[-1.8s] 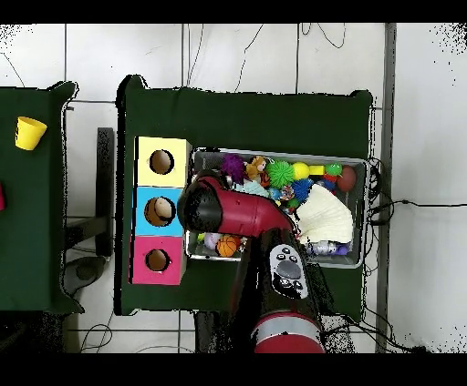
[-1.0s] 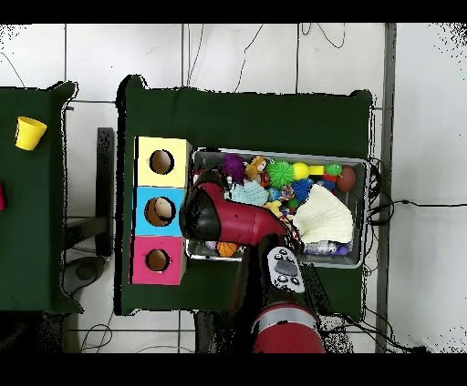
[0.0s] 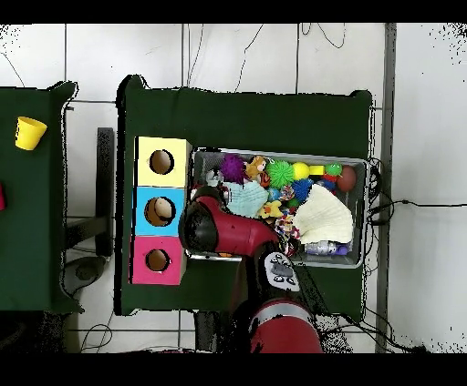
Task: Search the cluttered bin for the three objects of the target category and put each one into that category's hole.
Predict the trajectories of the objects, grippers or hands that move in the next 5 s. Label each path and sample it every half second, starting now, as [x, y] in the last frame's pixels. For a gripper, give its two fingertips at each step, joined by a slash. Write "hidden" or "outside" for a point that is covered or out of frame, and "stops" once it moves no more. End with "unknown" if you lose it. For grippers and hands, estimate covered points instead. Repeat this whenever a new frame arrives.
gripper: [206, 181]/[220, 181] [203, 179]/[217, 180] [201, 177]/[215, 178] [204, 176]/[217, 177] [204, 180]/[217, 182] [203, 199]/[216, 201] [201, 201]/[214, 203] [201, 201]/[214, 203] [200, 202]/[214, 204] [199, 211]/[213, 213] [199, 215]/[212, 217]

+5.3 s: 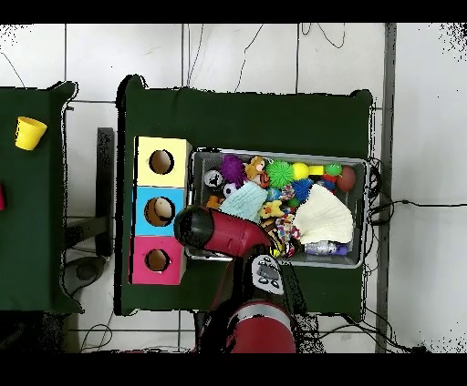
gripper: [199, 216]/[212, 218] [199, 210]/[213, 212] [192, 204]/[206, 205] [195, 206]/[208, 207] [195, 205]/[209, 207] [197, 204]/[210, 205] [203, 206]/[216, 207] [216, 207]/[229, 208] [215, 203]/[228, 206] [210, 196]/[224, 199] [206, 191]/[220, 194]

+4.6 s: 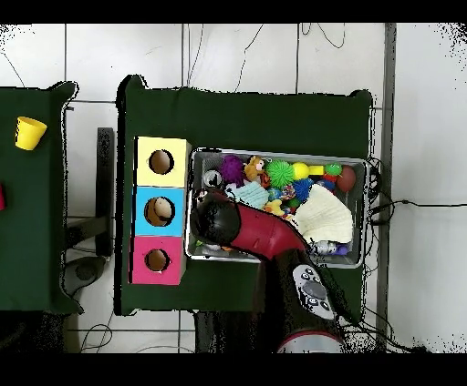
gripper: [209, 194]/[223, 197] [204, 192]/[219, 194] [197, 193]/[211, 194] [204, 196]/[217, 196] [209, 203]/[222, 203] [211, 200]/[224, 201] [210, 194]/[223, 196] [204, 189]/[218, 190] [200, 198]/[213, 198] [201, 200]/[214, 200] [201, 207]/[214, 208]

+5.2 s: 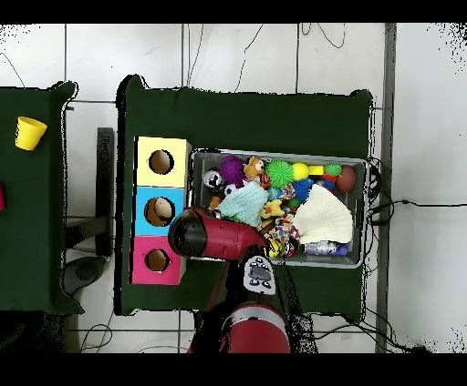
light blue knitted cloth: [243, 203] [242, 204] [242, 204] [242, 204] [243, 205] [248, 204] [258, 203] [262, 202] [243, 206] [239, 208] [239, 208]
gripper: [201, 210]/[214, 211] [206, 212]/[209, 212] [207, 214]/[207, 214] [206, 217]/[206, 217] [211, 224]/[211, 224] [232, 208]/[232, 208] [262, 194]/[262, 194] [291, 192]/[291, 192] [284, 191]/[300, 190] [271, 188]/[287, 186] [237, 190]/[252, 186]

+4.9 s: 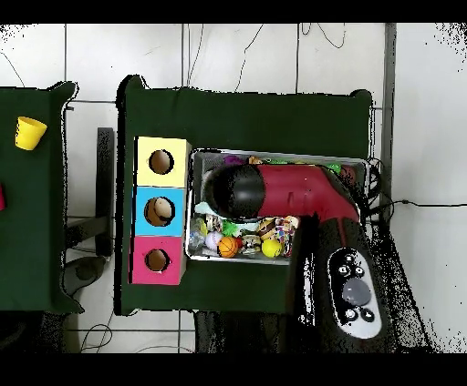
gripper: [243, 190]/[258, 186] [219, 191]/[234, 186] [222, 203]/[237, 199] [221, 218]/[235, 215] [206, 222]/[220, 221] [201, 223]/[215, 223] [214, 214]/[227, 215] [208, 217]/[222, 219] [189, 230]/[203, 231] [174, 241]/[189, 241] [174, 243]/[189, 242]

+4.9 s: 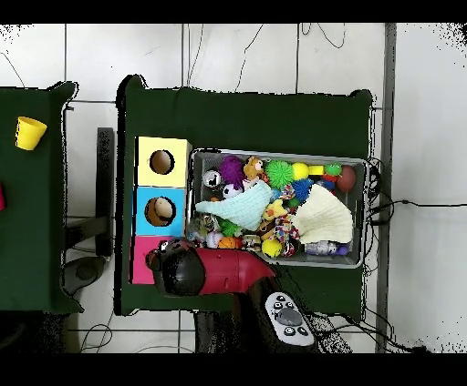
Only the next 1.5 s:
gripper: [174, 243]/[189, 242] [178, 244]/[193, 243] [197, 242]/[211, 243] [201, 254]/[215, 255]

